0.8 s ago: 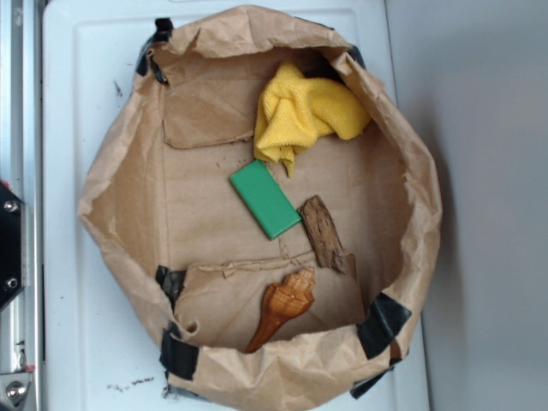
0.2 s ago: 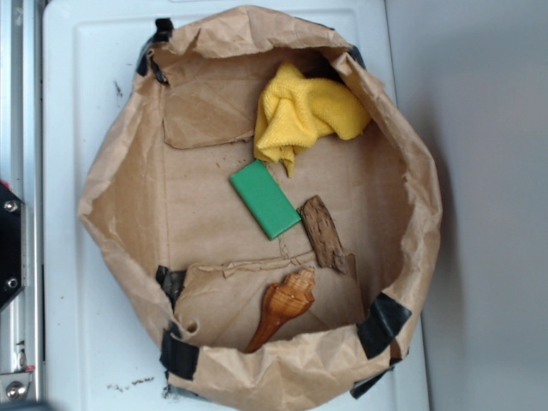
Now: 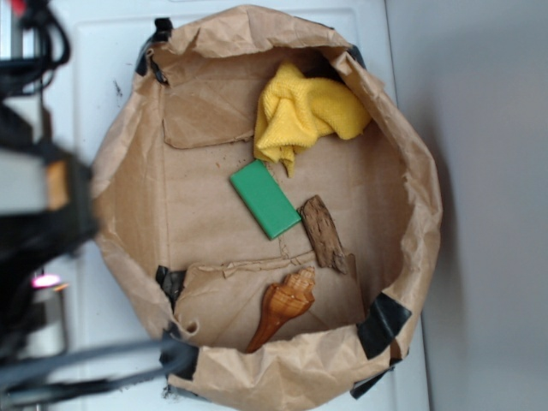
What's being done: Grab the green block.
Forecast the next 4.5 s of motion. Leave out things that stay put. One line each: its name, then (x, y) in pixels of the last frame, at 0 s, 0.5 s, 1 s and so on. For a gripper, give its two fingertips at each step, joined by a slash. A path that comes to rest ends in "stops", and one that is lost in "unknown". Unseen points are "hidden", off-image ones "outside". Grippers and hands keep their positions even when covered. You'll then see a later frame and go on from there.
green block: (265, 199) (265, 199) (265, 199) (265, 199) (265, 199) (265, 199) (267, 196) (269, 190) (272, 194) (293, 182)
black robot gripper: outside (56, 270)/(60, 176) (172, 253)/(208, 161) (241, 234)/(292, 152) (252, 224)/(301, 149) (253, 226)/(300, 156) (255, 225)/(296, 163) (257, 218)/(290, 167) (263, 214)/(284, 175) (285, 203)/(303, 161)

